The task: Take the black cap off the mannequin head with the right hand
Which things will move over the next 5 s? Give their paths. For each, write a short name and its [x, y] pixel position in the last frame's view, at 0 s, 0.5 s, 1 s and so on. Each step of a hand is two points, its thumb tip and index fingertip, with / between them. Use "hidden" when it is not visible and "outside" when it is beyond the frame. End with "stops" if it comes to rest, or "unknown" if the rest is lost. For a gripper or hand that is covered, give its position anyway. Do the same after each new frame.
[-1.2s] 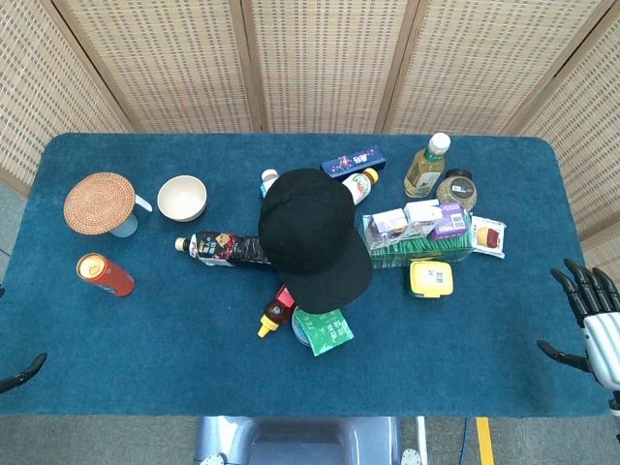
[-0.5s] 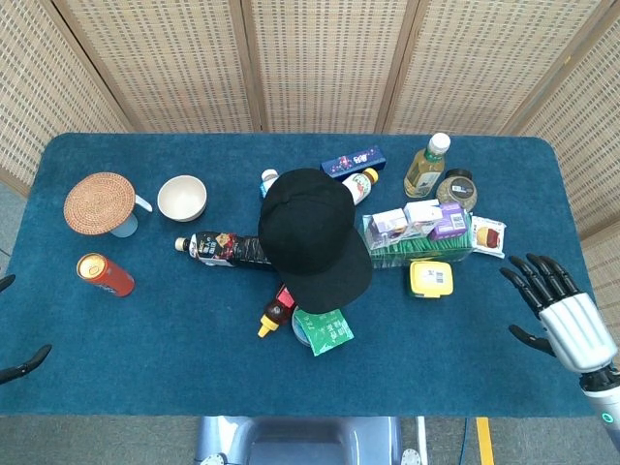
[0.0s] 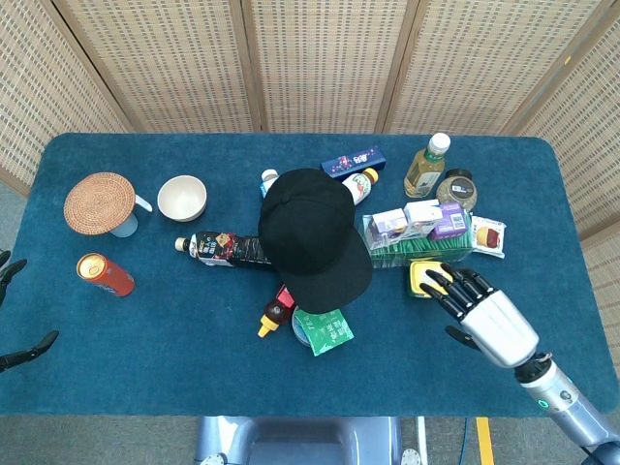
black baseball cap: [314, 239] [314, 239] [314, 239] [314, 240] [319, 235] [328, 201] [374, 150] [423, 156] [433, 201] [428, 219] [425, 219]
left robot hand: [57, 332]/[26, 261] [62, 331]/[32, 261] [63, 335]/[34, 264] [59, 335]/[29, 264] [55, 333]/[25, 264] [49, 334]/[18, 264] [49, 335]/[17, 265] [53, 337]/[22, 267] [59, 338]/[30, 269] [64, 339]/[38, 269] [64, 341]/[37, 271]
right robot hand: [447, 329]/[420, 285] [400, 320]/[374, 284] [370, 309]/[349, 287] [347, 296]/[332, 291] [343, 292]/[326, 290] [354, 254]/[337, 248] [398, 201]/[382, 189] [443, 197]/[429, 187] [450, 245]/[435, 238] [443, 278]/[420, 253] [452, 287]/[427, 245]

